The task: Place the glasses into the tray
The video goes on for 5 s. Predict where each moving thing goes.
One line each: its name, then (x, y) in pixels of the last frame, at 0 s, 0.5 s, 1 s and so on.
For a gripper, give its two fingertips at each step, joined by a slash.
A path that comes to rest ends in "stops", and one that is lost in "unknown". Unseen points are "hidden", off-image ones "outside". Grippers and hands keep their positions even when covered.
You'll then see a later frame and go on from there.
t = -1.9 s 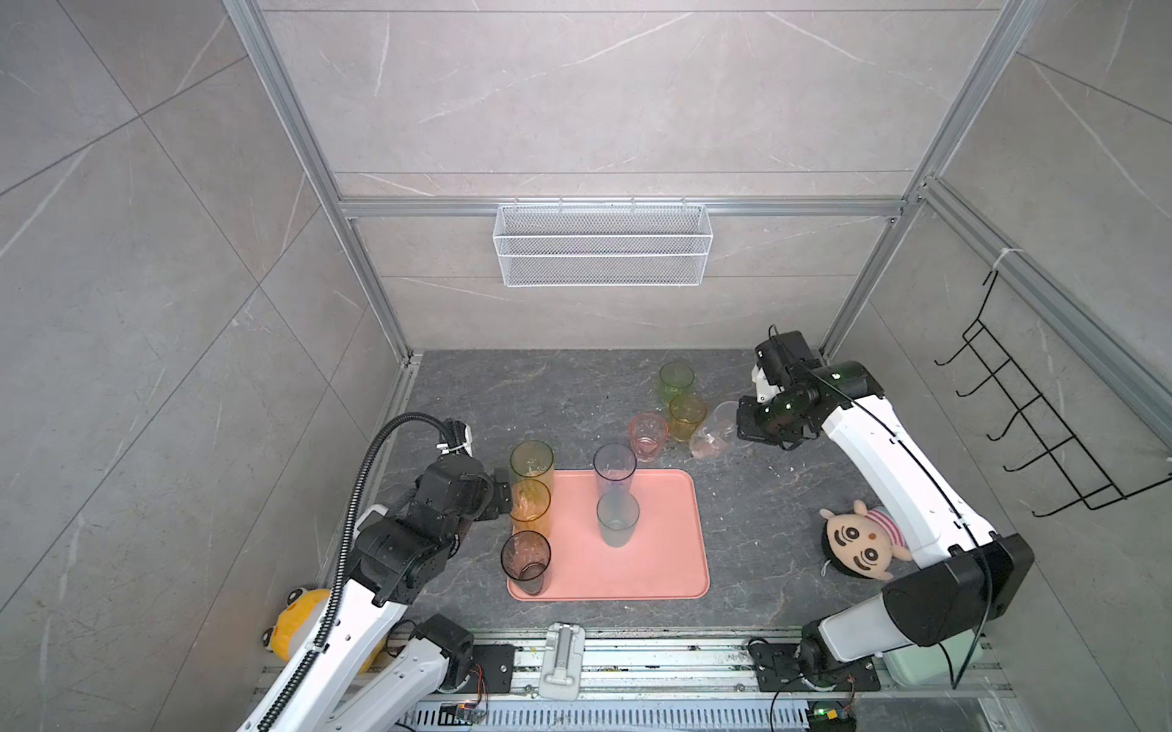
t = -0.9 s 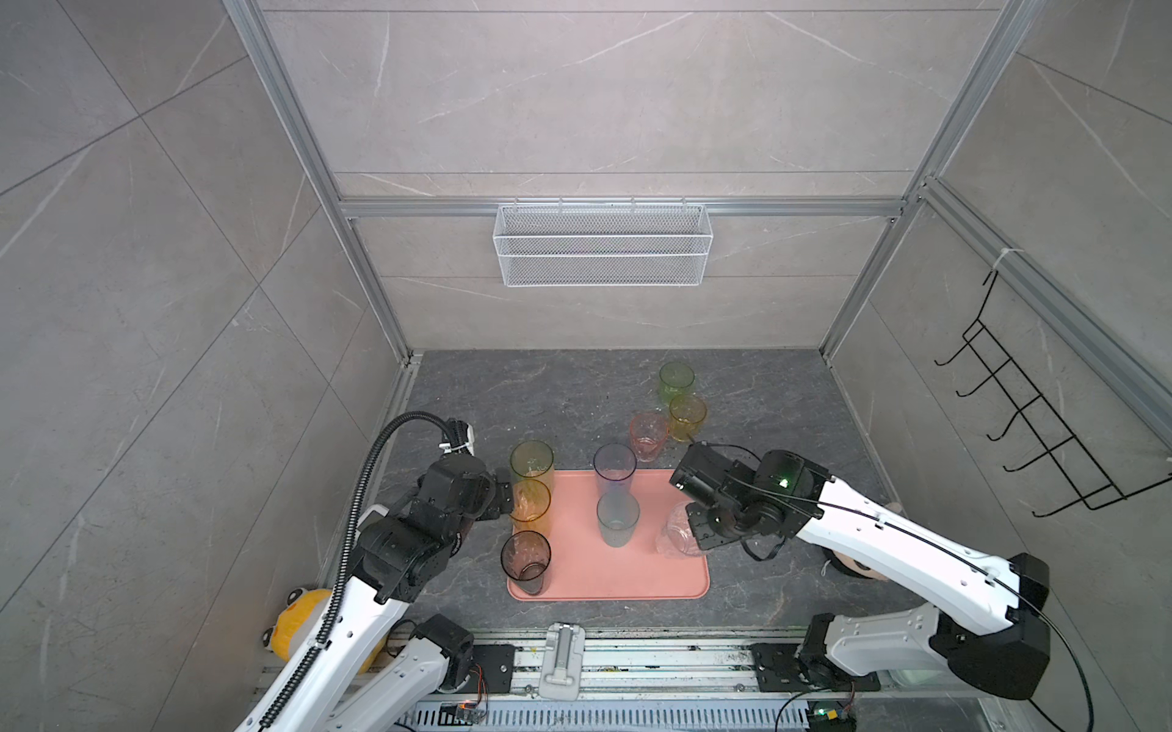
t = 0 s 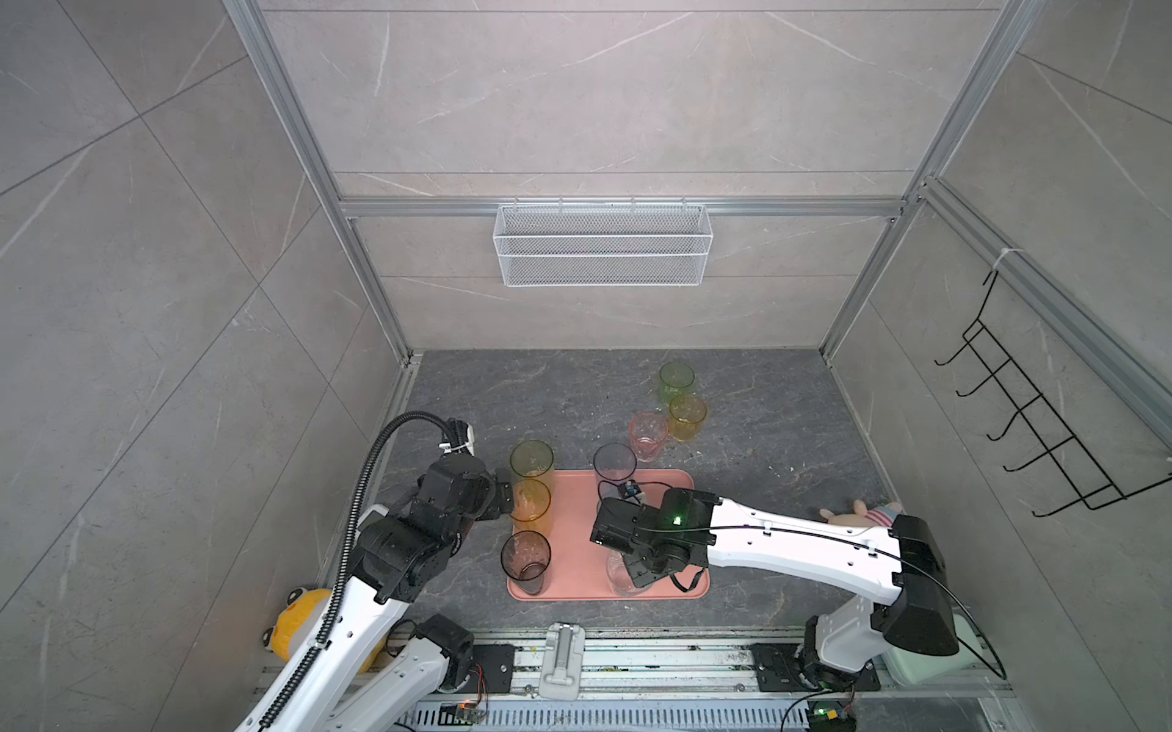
robot's right gripper: (648, 559)/(651, 558) (644, 559)/(647, 558) (636, 560)/(638, 559) (629, 562)/(641, 557) (621, 544)/(644, 534) (643, 493)/(674, 480) (673, 427)/(712, 421) (664, 422)/(698, 422) (655, 430)/(685, 433) (655, 434)/(679, 438) (654, 435)/(670, 437)

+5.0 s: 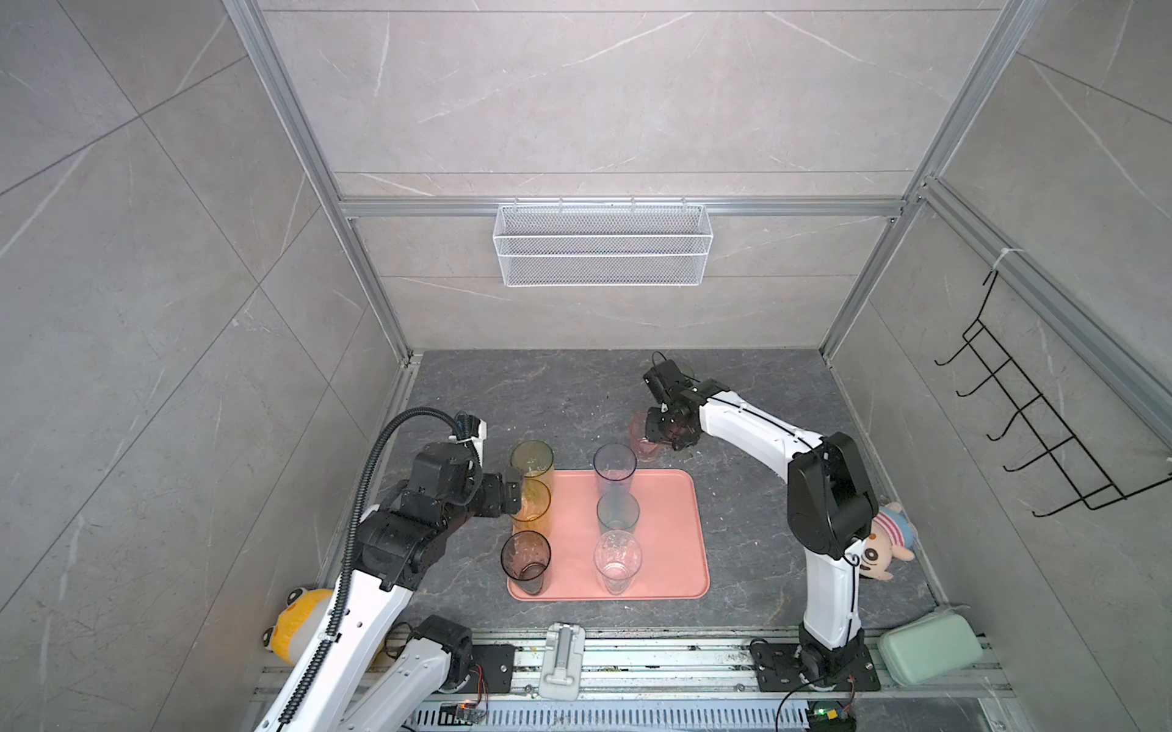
pink glass: (646, 434) (643, 434) (644, 432) (655, 426) (666, 425) (672, 444) (675, 473) stops
robot's right gripper: (654, 435)/(670, 437) (654, 434)/(660, 435) (660, 436)/(662, 436) (675, 421)/(676, 421) (687, 427)/(689, 427) (695, 446)/(697, 446) (696, 473)/(698, 473) (693, 482)/(695, 482) (693, 486)/(695, 486) (690, 477)/(692, 477) (683, 475)/(701, 473)

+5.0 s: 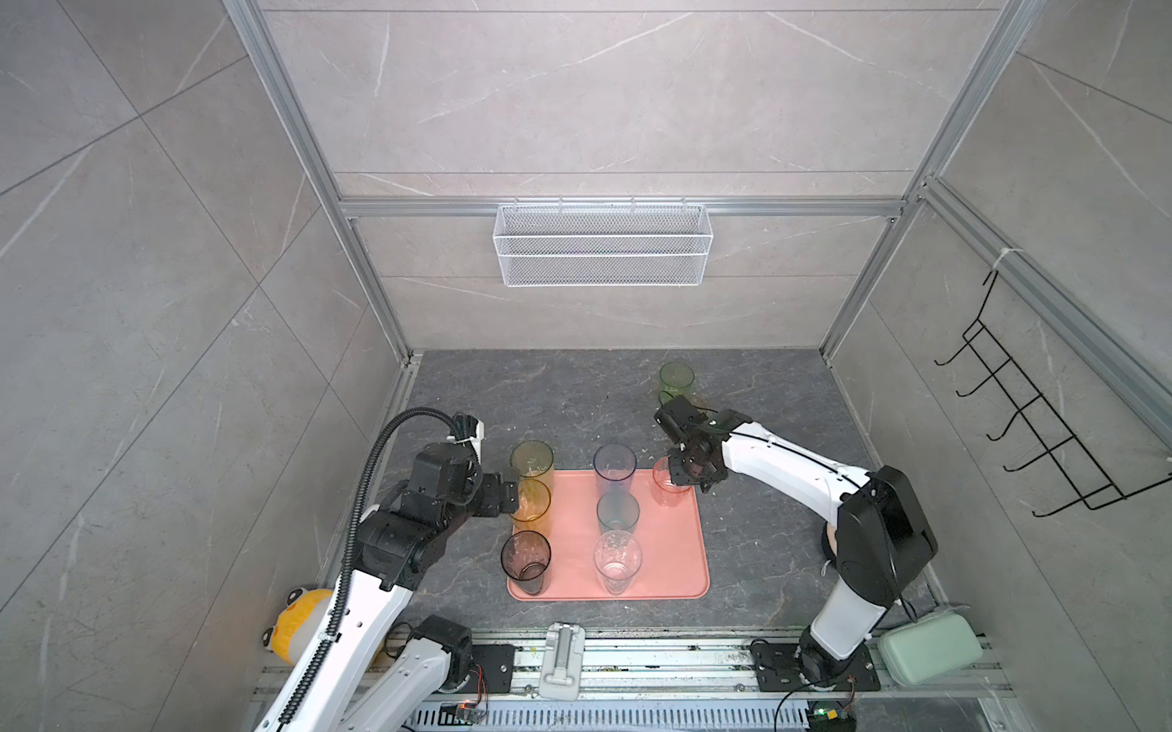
robot's right gripper: (683, 475)/(701, 474) (696, 449)/(726, 446) (701, 422)/(750, 417) (698, 396)/(741, 403) (688, 402)/(728, 412) (694, 408)/(724, 416) (695, 412)/(713, 417) (696, 416)/(705, 419) (700, 419)/(702, 419) (718, 401)/(719, 401) (723, 419)/(724, 419)

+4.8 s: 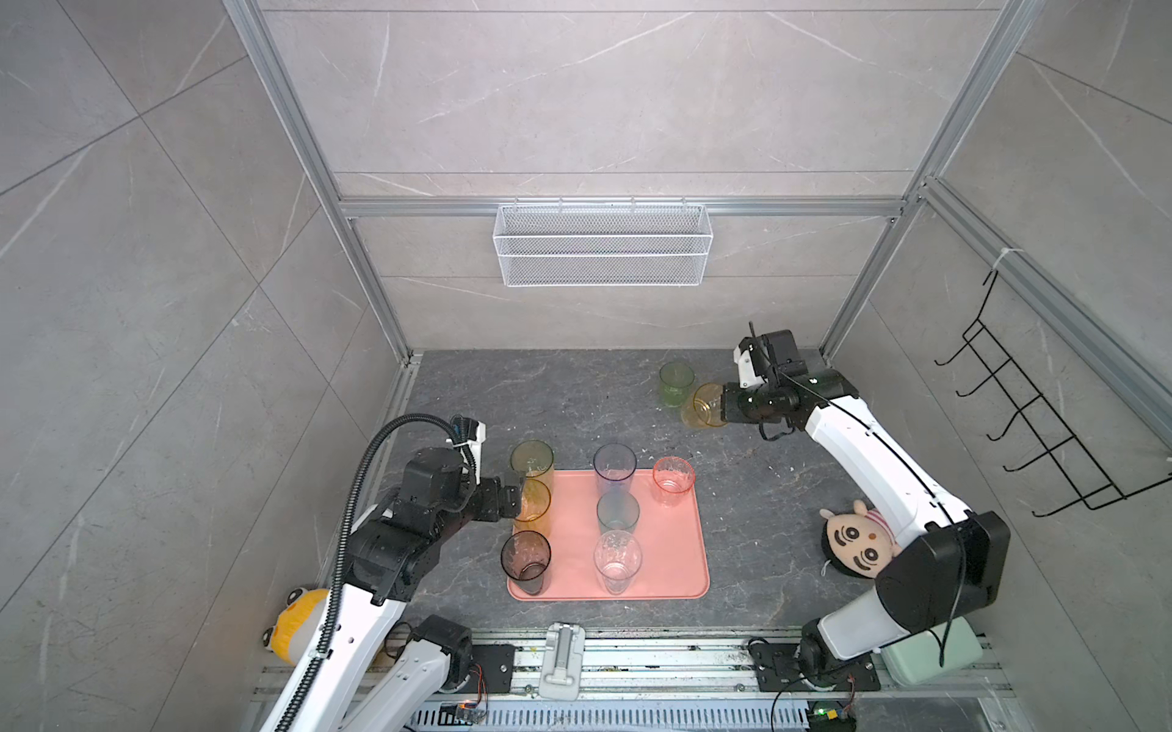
short amber glass: (703, 408) (702, 443) (701, 478) (695, 511) (688, 515) (683, 520) stops
robot's left gripper: (472, 476)/(523, 476) (473, 477)/(524, 477) (474, 477)/(525, 477) (484, 476)/(533, 479) (492, 476)/(539, 480) stops
robot's right gripper: (725, 407)/(727, 407) (718, 437)/(719, 437) (720, 473)/(722, 473) (716, 506)/(717, 506) (707, 512)/(708, 512) (700, 517)/(701, 516) (697, 519)/(699, 518) (695, 518)/(696, 518) (692, 517)/(697, 516) (686, 505)/(706, 502) (693, 476)/(716, 472)

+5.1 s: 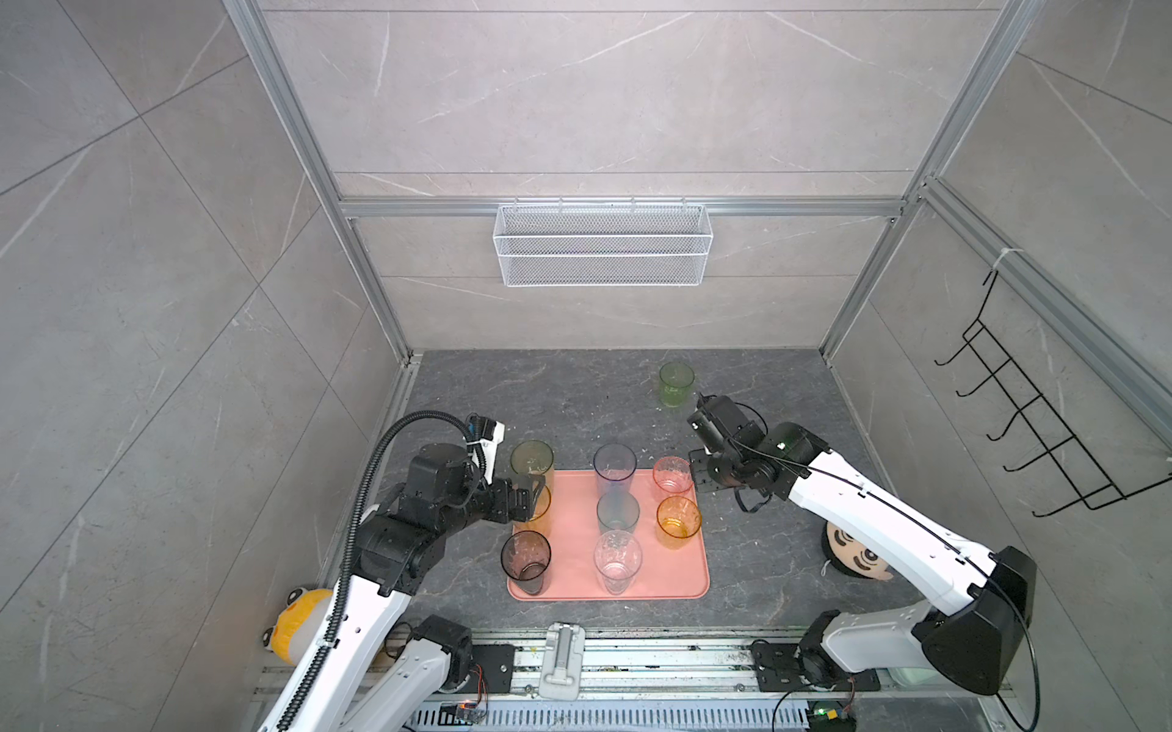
robot's right gripper: (694, 470)/(717, 466) (685, 430)/(712, 425) (684, 407)/(710, 405) (682, 395)/(707, 395) (680, 387)/(704, 388) (669, 374)/(691, 375) (674, 373)/(696, 374) (683, 370)/(702, 372) (686, 378)/(696, 379) (688, 380)/(690, 380) (691, 390)/(692, 390)

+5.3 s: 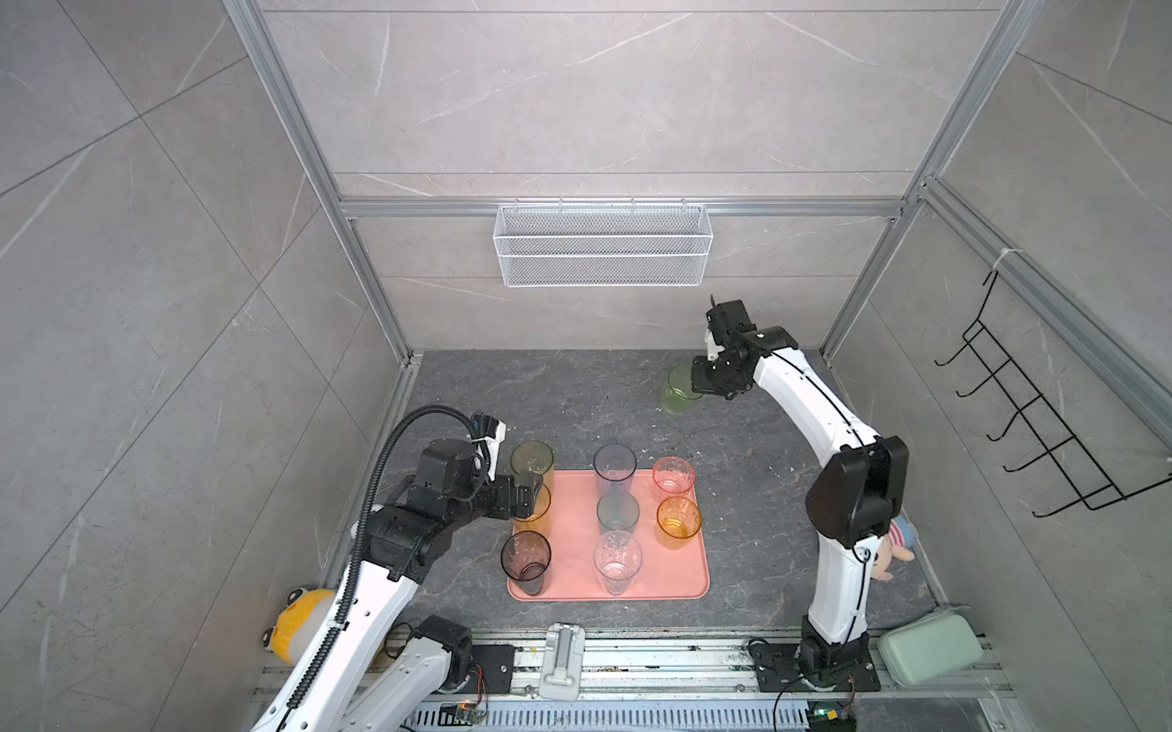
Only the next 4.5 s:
green glass: (683, 386) (688, 417) (696, 453) (711, 497) (711, 536) (697, 555) (691, 562) (686, 565) stops
robot's right gripper: (701, 386)/(702, 386) (710, 408)/(712, 408) (717, 449)/(718, 449) (734, 489)/(736, 488) (735, 529)/(736, 528) (717, 547)/(718, 546) (710, 555)/(712, 554) (705, 557)/(707, 557) stops

